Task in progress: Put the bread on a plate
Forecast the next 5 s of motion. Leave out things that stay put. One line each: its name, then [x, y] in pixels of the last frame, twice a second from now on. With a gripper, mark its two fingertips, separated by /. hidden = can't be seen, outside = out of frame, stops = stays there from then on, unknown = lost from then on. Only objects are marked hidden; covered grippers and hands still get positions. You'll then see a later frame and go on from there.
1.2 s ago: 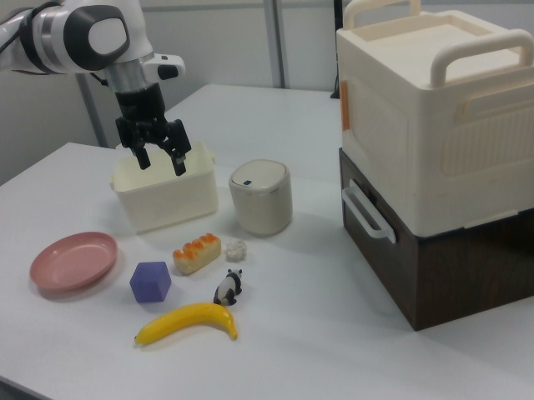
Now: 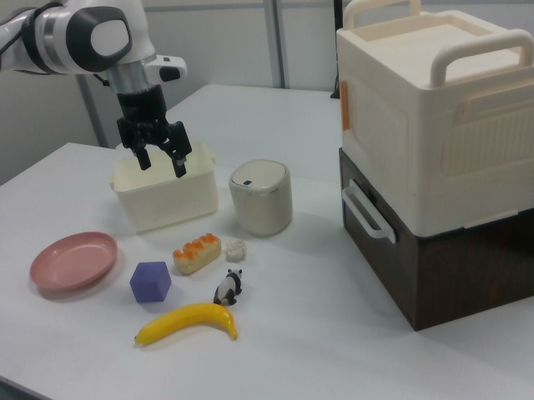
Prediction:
orange-topped bread loaf: [197, 253] [197, 253] [197, 253] [197, 253] [197, 253] [197, 251] [189, 245] [138, 228] [87, 212] [61, 218] [50, 238]
gripper: [181, 175]/[149, 169] [191, 188]/[160, 180] [202, 216]/[175, 205] [198, 250]/[176, 236] [203, 265]/[183, 250] [199, 264]/[191, 257] [197, 254]/[189, 250] [162, 215]/[154, 213] [93, 213]/[84, 212] [59, 227]/[47, 227] [60, 242]/[43, 242]

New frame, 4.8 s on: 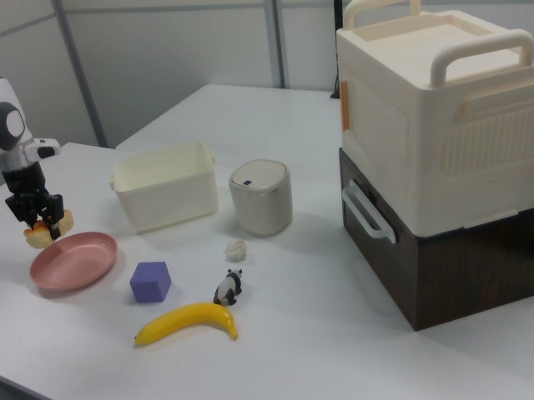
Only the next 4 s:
orange-topped bread loaf: [49, 229] [53, 259] stops
gripper: [57, 238]/[42, 237] [69, 247]/[42, 246] [77, 236]/[48, 235] [114, 200]/[87, 197] [167, 187]/[136, 182] [168, 172]/[136, 165] [173, 165]/[142, 155] [173, 162]/[142, 152] [183, 156]/[153, 146]

